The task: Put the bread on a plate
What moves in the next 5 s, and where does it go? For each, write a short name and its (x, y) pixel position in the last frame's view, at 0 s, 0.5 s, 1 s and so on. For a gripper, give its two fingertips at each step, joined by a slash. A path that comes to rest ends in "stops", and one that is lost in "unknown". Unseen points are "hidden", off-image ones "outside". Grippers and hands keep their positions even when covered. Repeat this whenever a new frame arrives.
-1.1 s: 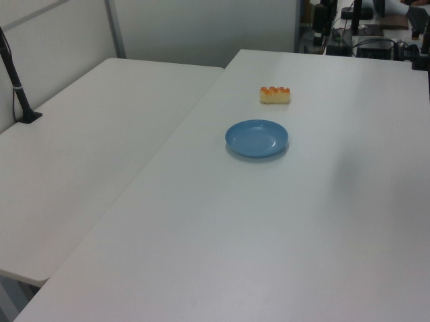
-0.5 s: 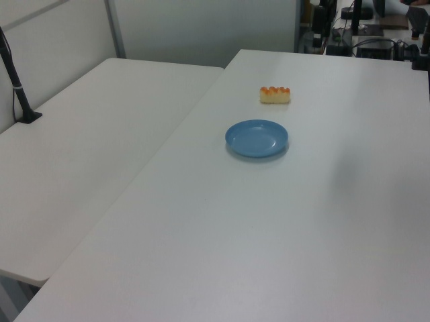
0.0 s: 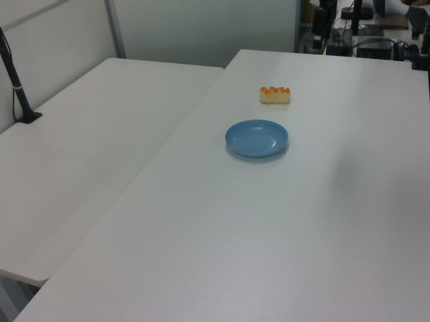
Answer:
bread with orange top: (275, 95) (275, 95) (275, 95) (275, 95) (275, 95) (275, 95) (275, 95) (275, 95) (273, 94) (268, 78) (264, 85)
gripper: (325, 38)/(317, 48) (325, 42)/(317, 52) (323, 42)/(316, 52) (315, 46)/(309, 58) (294, 56)/(289, 70) (288, 70)/(278, 84) (283, 84)/(272, 97) (281, 88)/(272, 101) (278, 92)/(275, 96) (272, 74)/(270, 77) (266, 78)/(264, 81)

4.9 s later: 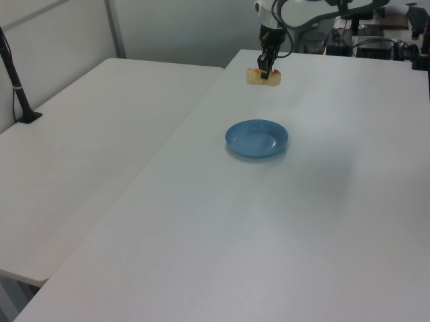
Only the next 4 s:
bread with orange top: (263, 77) (267, 105) (264, 116) (261, 126) (263, 138) stops
gripper: (267, 74)/(265, 78) (269, 102)/(267, 106) (268, 113)/(265, 116) (265, 124)/(261, 127) (271, 113)/(254, 128) (287, 70)/(271, 84) (335, 16)/(325, 29) (331, 25)/(319, 35) unknown

